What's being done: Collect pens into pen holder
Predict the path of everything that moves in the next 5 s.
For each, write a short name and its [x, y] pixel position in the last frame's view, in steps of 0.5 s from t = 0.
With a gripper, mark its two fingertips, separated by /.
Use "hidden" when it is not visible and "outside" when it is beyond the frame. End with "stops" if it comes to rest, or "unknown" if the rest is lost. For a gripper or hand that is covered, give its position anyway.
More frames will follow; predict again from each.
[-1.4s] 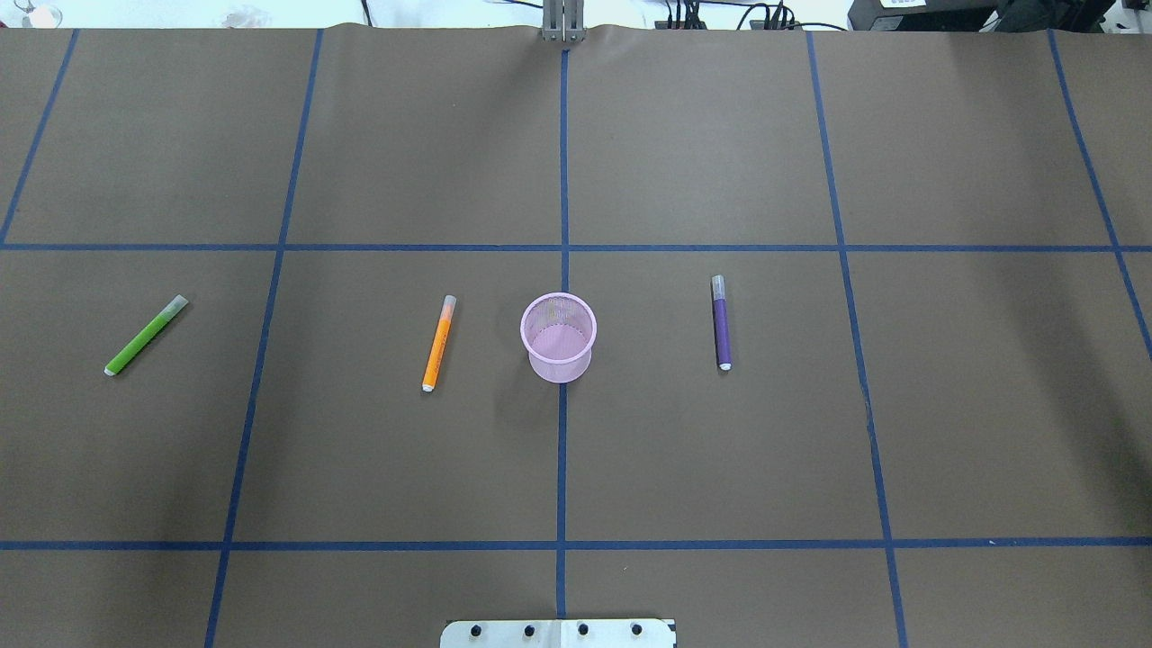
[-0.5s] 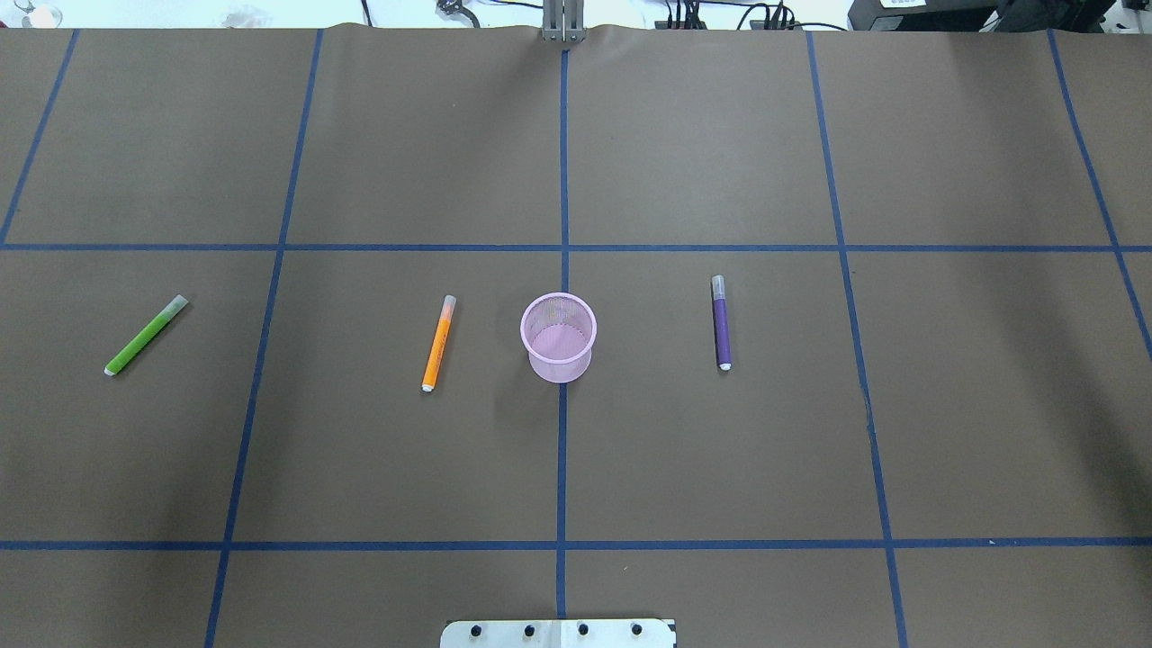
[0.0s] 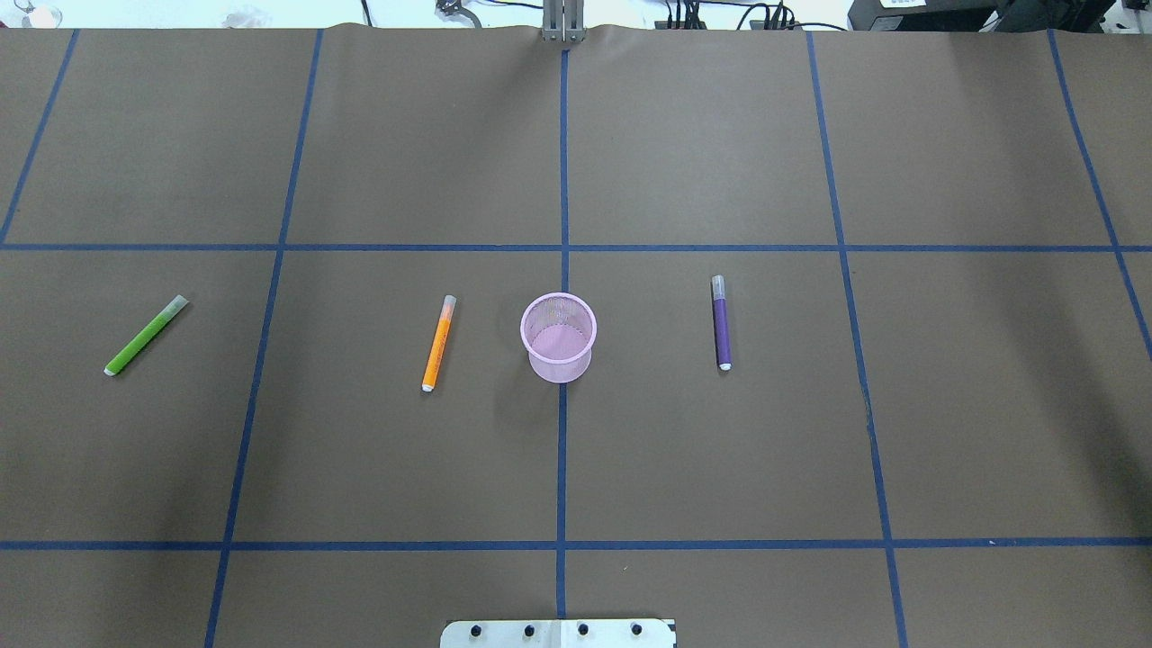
robot's right gripper: outside outside outside outside outside outside outside outside outside outside [1003, 189]/[1015, 189]

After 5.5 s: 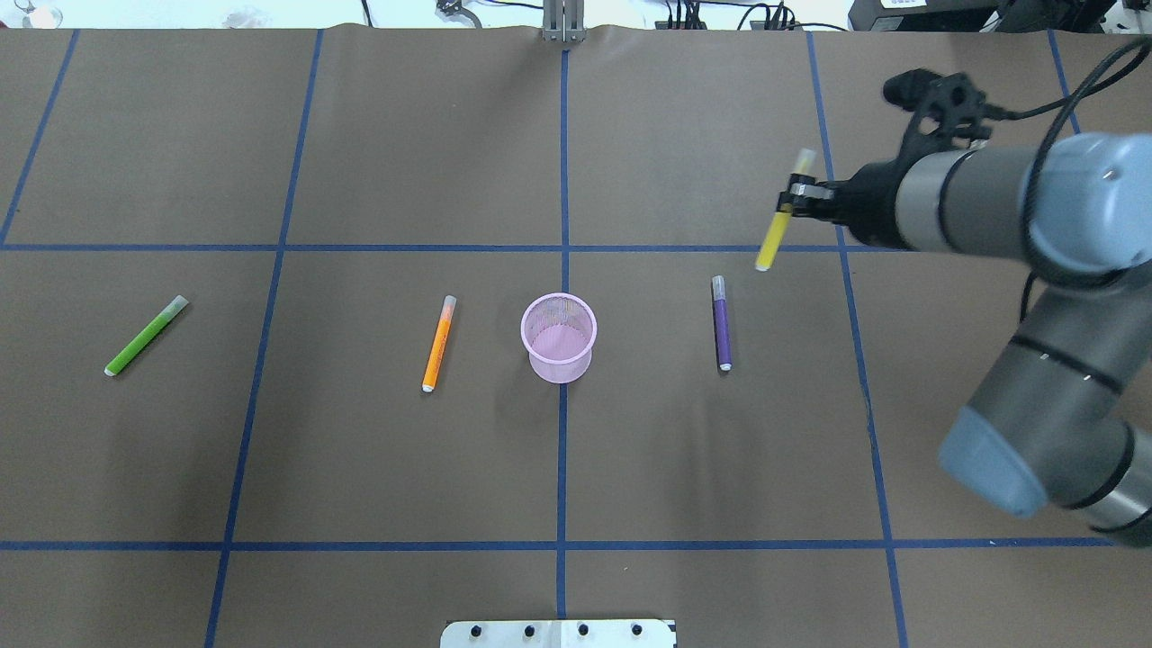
yellow pen: [785, 211] [628, 258] [599, 283] [582, 305] [570, 319] [564, 323] stops
robot's left gripper: outside outside outside/[4, 267] outside/[38, 275] [22, 276]/[84, 300] [86, 308]/[139, 339] [105, 304]/[143, 342] [139, 318]/[173, 350] [144, 312]/[173, 340] [141, 302]/[168, 330] [141, 305]/[166, 331]
robot's right gripper: [786, 204]/[798, 206] [619, 257]/[632, 260] [563, 266]/[576, 269] [566, 279]/[578, 282] [559, 296]/[601, 305] [640, 274]/[710, 292] [845, 262]/[915, 270] [966, 274]/[1035, 277] [973, 273]/[1043, 276] stops

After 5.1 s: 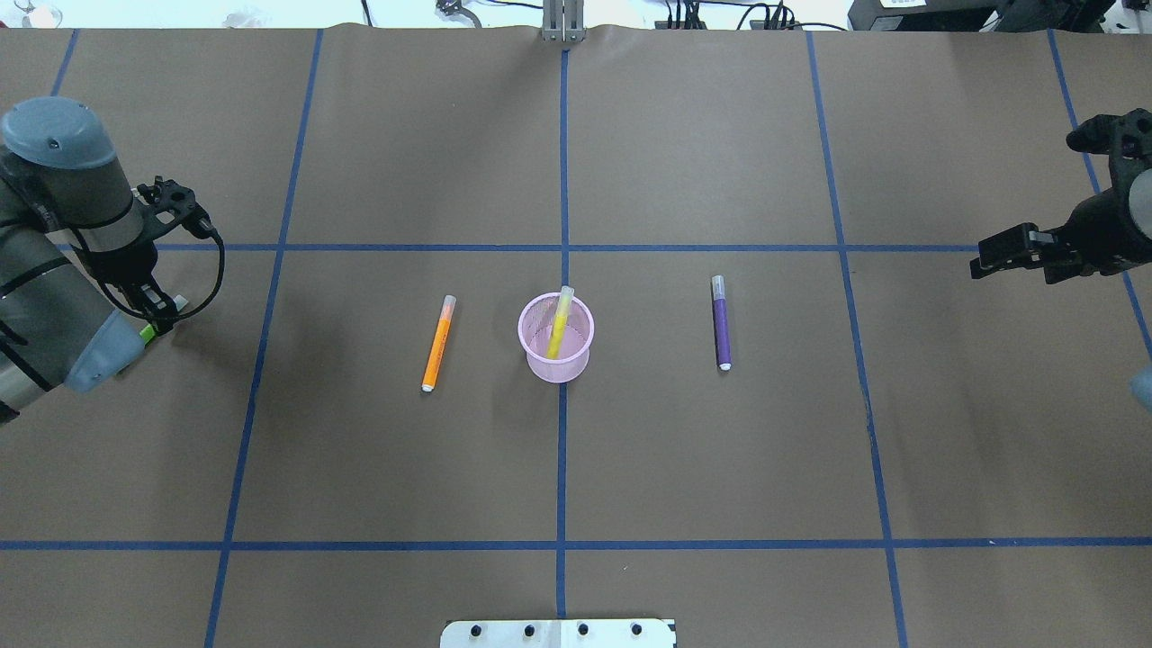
green pen: [146, 335] [144, 333] [144, 330] [186, 305] [331, 267] [469, 247] [543, 265] [563, 286] [568, 307] [566, 323] [565, 326]
robot's left gripper: [141, 305]/[166, 331] [147, 314]/[162, 329] [150, 319]/[156, 326] [165, 286]/[172, 293] [289, 233]/[298, 241] [485, 224]/[495, 234] [547, 248]/[557, 257] [566, 264]/[576, 272] [569, 278]/[587, 291] [516, 246]/[578, 284] [390, 242]/[462, 265]
robot's right gripper: [975, 272]/[1045, 276] [975, 272]/[1045, 276] [974, 271]/[1044, 275] [980, 261]/[1050, 267] [980, 248]/[1050, 254] [969, 239]/[1039, 247] [958, 229]/[1027, 240] [949, 230]/[1019, 241] [908, 235]/[976, 249] [792, 257]/[858, 275] [733, 288]/[793, 301]

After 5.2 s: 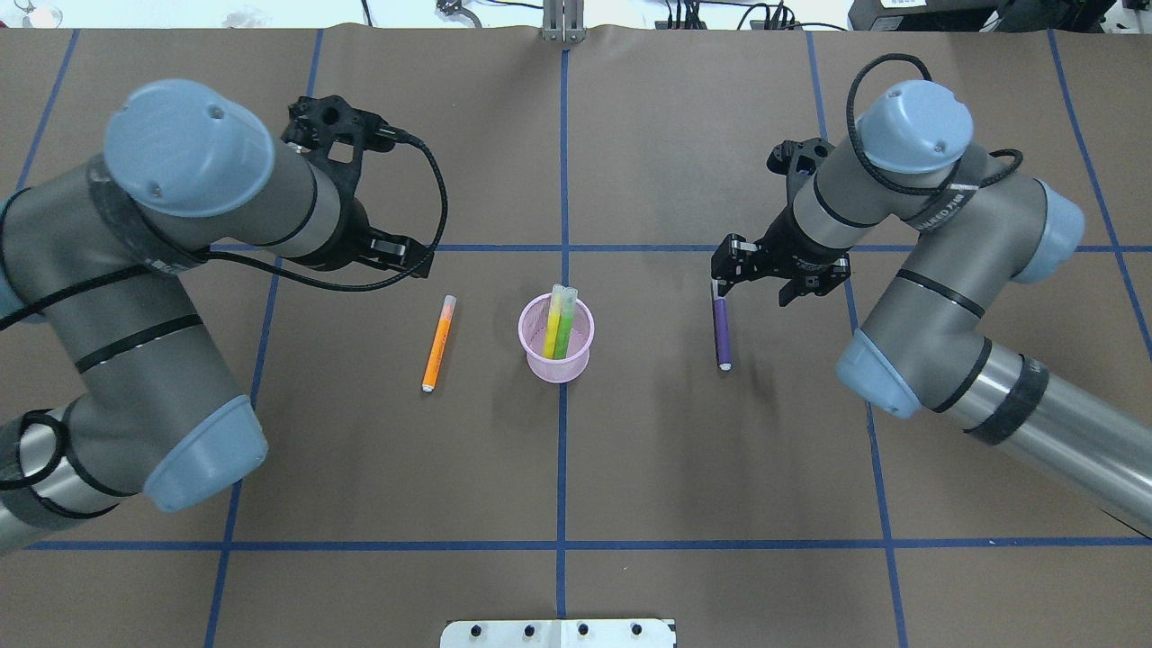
robot's left gripper: [344, 247]/[418, 267] [285, 253]/[365, 271] [273, 256]/[355, 274] stops
robot's right gripper: [723, 292]/[779, 300] [718, 300]/[766, 303] [701, 320]/[745, 320] [703, 326]/[742, 325] [699, 323]/[732, 322] [704, 322]/[735, 321] [707, 322]/[736, 321] [708, 323]/[738, 322] [709, 323]/[738, 322] [713, 324]/[734, 324] [711, 317]/[723, 317]

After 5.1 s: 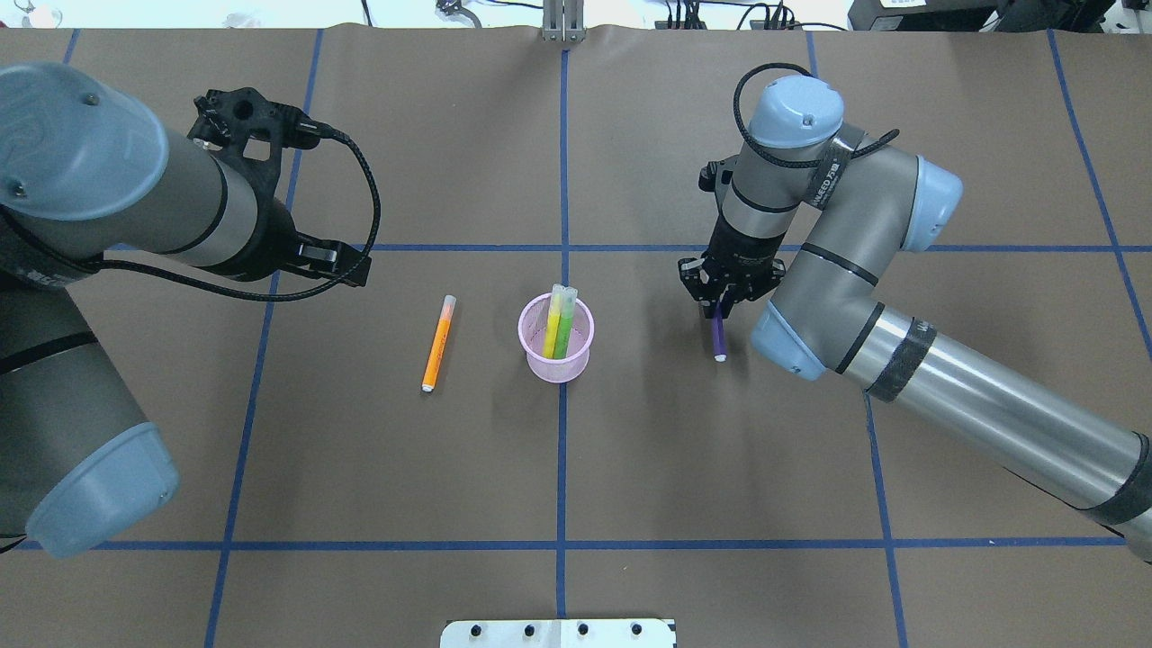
purple pen: [716, 313] [670, 280] [626, 285] [581, 293] [569, 303] [567, 322] stops
robot's left gripper: [272, 257]/[354, 276] [272, 255]/[354, 275] [267, 259]/[349, 279] [264, 262]/[346, 281] [266, 265]/[347, 284] [276, 267]/[355, 286] [322, 276]/[394, 297] [360, 310]/[415, 333] [403, 309]/[456, 328] [411, 313]/[461, 330] [421, 321]/[466, 336]
robot's right gripper: [709, 314]/[721, 314] [663, 277]/[675, 277] [599, 281]/[613, 283] [561, 307]/[575, 308] [560, 300]/[574, 302] [554, 299]/[589, 302] [586, 288]/[661, 293] [727, 281]/[798, 279] [835, 270]/[902, 266] [856, 271]/[923, 269] [862, 277]/[929, 274]

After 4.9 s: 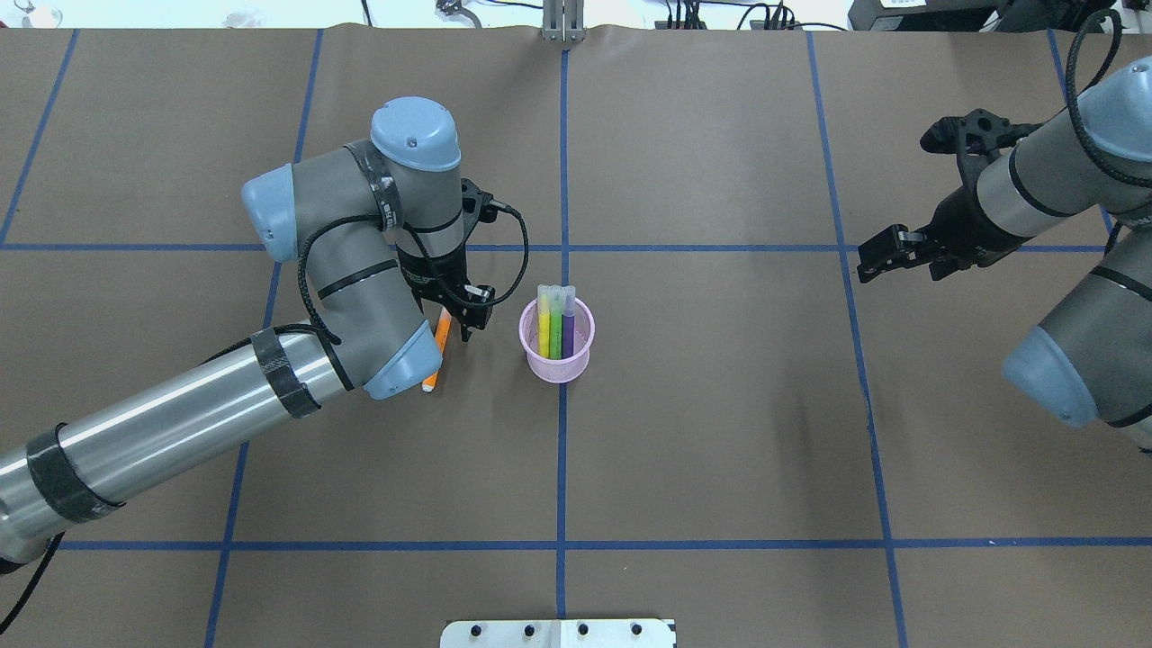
orange pen: [439, 344] [439, 344] [439, 341] [467, 300] [517, 240] [571, 259] [578, 282] [572, 299] [576, 322] stops
robot's left gripper: [421, 320]/[467, 336] [431, 328]/[456, 336] [439, 330]/[449, 334] [463, 296]/[474, 299] [515, 223]/[527, 228] [569, 247]/[580, 255] [578, 271]/[589, 279] [574, 277]/[587, 287] [510, 241]/[570, 287] [248, 226]/[314, 258] outside/[51, 253]
robot's right gripper: [862, 276]/[929, 274] [862, 277]/[929, 274] [865, 271]/[931, 270] [875, 251]/[942, 252] [877, 246]/[945, 247] [877, 243]/[944, 244] [877, 243]/[944, 244] [877, 243]/[944, 244] [887, 240]/[955, 241] [1001, 220]/[1069, 216] outside

